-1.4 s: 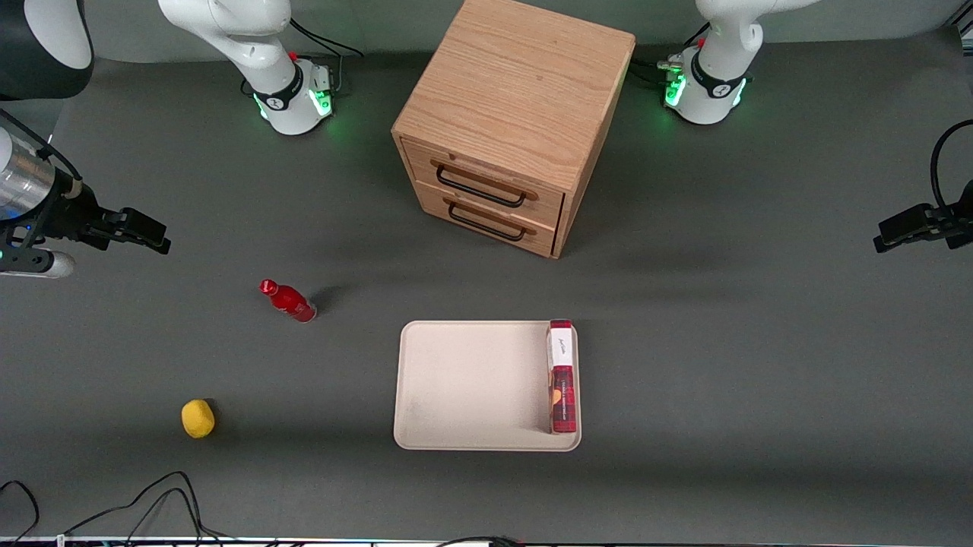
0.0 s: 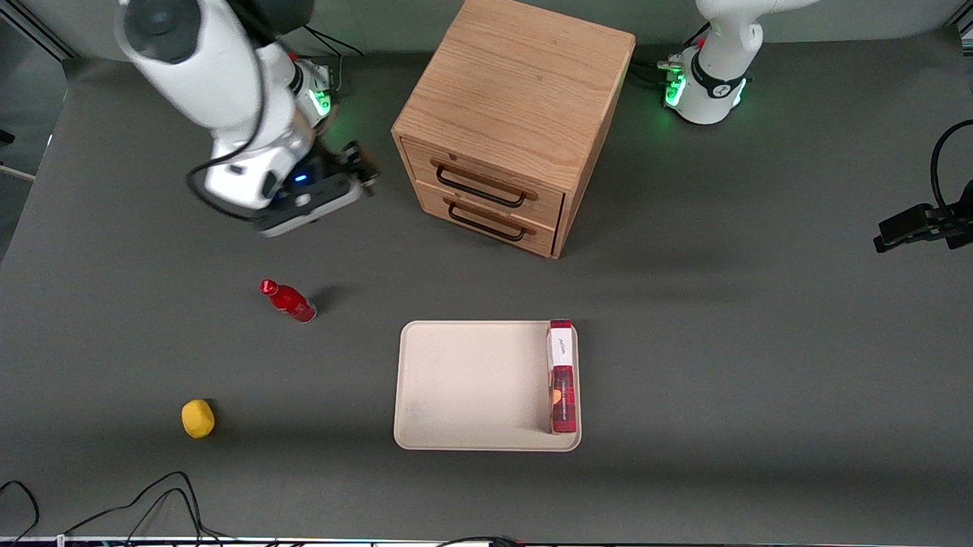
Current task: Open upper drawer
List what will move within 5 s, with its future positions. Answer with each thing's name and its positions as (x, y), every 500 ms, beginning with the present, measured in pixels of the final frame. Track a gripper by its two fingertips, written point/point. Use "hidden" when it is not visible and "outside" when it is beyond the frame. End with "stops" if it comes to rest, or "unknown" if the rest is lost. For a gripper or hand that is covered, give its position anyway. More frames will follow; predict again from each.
wooden upper drawer with black handle: (511, 120) (511, 120) (511, 120) (511, 120) (511, 120) (511, 120) (503, 136) (491, 162) (479, 190) (468, 214) (461, 227)
gripper: (316, 216)/(368, 192) (411, 203)/(447, 160) (444, 215)/(469, 167) (457, 232)/(478, 187) (465, 231)/(485, 187) (464, 238)/(483, 194) (453, 255)/(471, 212) (434, 284)/(456, 241) (421, 313)/(447, 270) (404, 336)/(433, 294) (389, 354)/(419, 312)

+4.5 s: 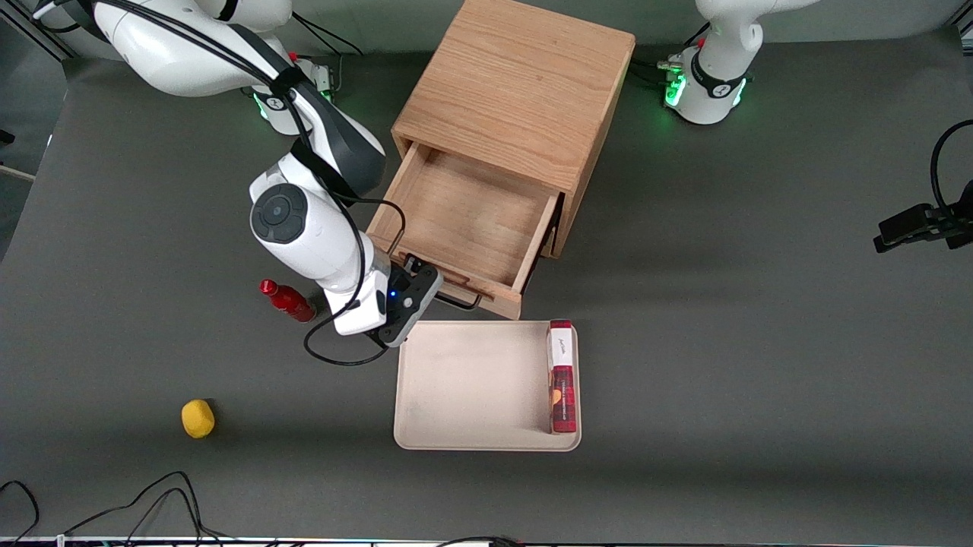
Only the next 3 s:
wooden upper drawer with black handle: (468, 214) (461, 227) (457, 234) stops
gripper: (404, 337)/(432, 295) (388, 354)/(419, 312) (388, 359)/(418, 317) (399, 349)/(429, 306) (381, 344)/(413, 299) (214, 314)/(269, 275) (125, 246)/(183, 237)

